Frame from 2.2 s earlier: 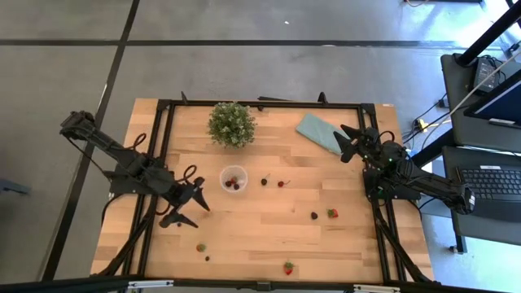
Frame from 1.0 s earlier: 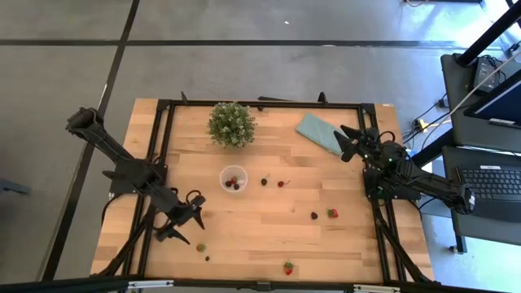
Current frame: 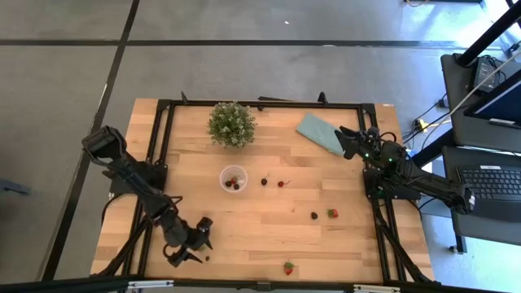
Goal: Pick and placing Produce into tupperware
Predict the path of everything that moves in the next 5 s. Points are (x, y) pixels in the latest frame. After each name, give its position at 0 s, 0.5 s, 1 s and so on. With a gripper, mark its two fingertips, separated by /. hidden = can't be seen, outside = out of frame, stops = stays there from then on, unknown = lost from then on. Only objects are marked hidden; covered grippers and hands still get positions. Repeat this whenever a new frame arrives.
strawberry: (201, 247) (201, 247) (201, 247) (201, 247) (201, 247) hidden hidden hidden hidden hidden (237, 177)
robot's left gripper: (212, 249)/(203, 261) (210, 245)/(202, 256) (209, 243)/(202, 255) (210, 244)/(202, 256) (209, 245)/(203, 255) (207, 249)/(206, 251) (211, 240)/(211, 240) (226, 189)/(226, 189) (235, 175)/(235, 175) (238, 175)/(238, 176) (240, 173)/(240, 176)

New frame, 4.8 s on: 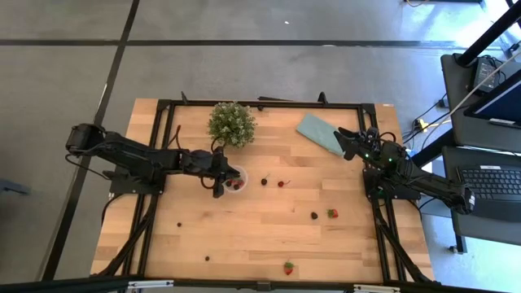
robot's left gripper: (240, 174)/(240, 175) (250, 168)/(249, 180) (248, 149)/(246, 164) (215, 139)/(215, 153) (207, 148)/(208, 160) (208, 152)/(209, 163) stops
robot's right gripper: (334, 132)/(339, 128) (334, 132)/(339, 128) (335, 136)/(337, 129) (327, 136)/(329, 123) (292, 162)/(293, 147) (280, 179)/(281, 166) (280, 193)/(279, 179) (281, 192)/(280, 179) (280, 187)/(280, 179) stops

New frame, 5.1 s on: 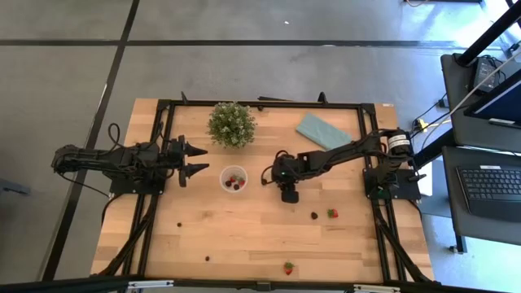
red cherry: (281, 184) hidden hidden hidden hidden hidden (235, 162) (230, 175) (232, 180) stops
robot's right gripper: (278, 188)/(278, 181) (278, 186)/(278, 182) (279, 186)/(279, 182) (279, 186)/(279, 182) (279, 186)/(279, 182) (270, 181)/(270, 178) (237, 163)/(237, 159) (227, 179)/(227, 175) (228, 182)/(229, 178) (229, 182)/(229, 179) (229, 186)/(229, 178)

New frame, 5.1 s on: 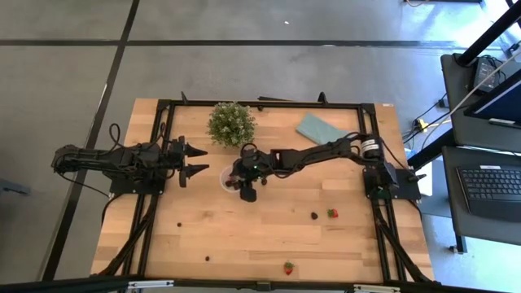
dark cherry: (264, 181) (264, 181) (264, 181) hidden hidden hidden hidden hidden hidden (227, 170) hidden
robot's right gripper: (229, 186)/(229, 177) (253, 180)/(250, 170) (261, 185)/(258, 175) (263, 188)/(260, 179) (265, 183)/(262, 174) (264, 185)/(262, 176) (264, 183)/(263, 178) (260, 178)/(259, 173) (235, 161)/(235, 155) (228, 181)/(227, 175) (230, 185)/(229, 179)

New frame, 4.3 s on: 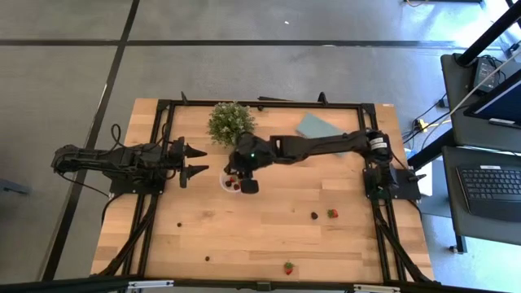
dark cherry: (227, 170) hidden hidden (229, 181) stops
robot's right gripper: (228, 174)/(227, 167) (230, 185)/(229, 179) (230, 186)/(229, 178) (240, 178)/(238, 166) (262, 165)/(262, 151) (309, 188)/(312, 177) (327, 215)/(329, 204) (331, 217)/(333, 206) stops

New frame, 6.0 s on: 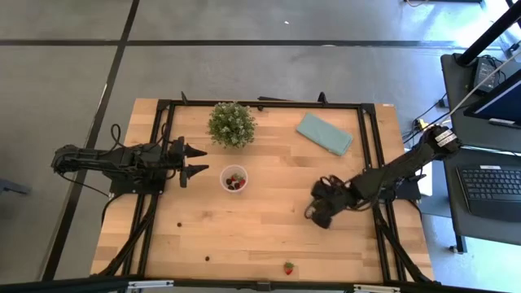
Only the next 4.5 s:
strawberry: hidden (265, 151) (234, 173) (233, 180) stops
robot's right gripper: (313, 207)/(316, 200) (260, 158)/(262, 150) (231, 180)/(232, 172) (233, 185)/(233, 176) (233, 180)/(233, 170) (288, 185)/(287, 174) (310, 215)/(310, 205) (313, 220)/(314, 210) stops

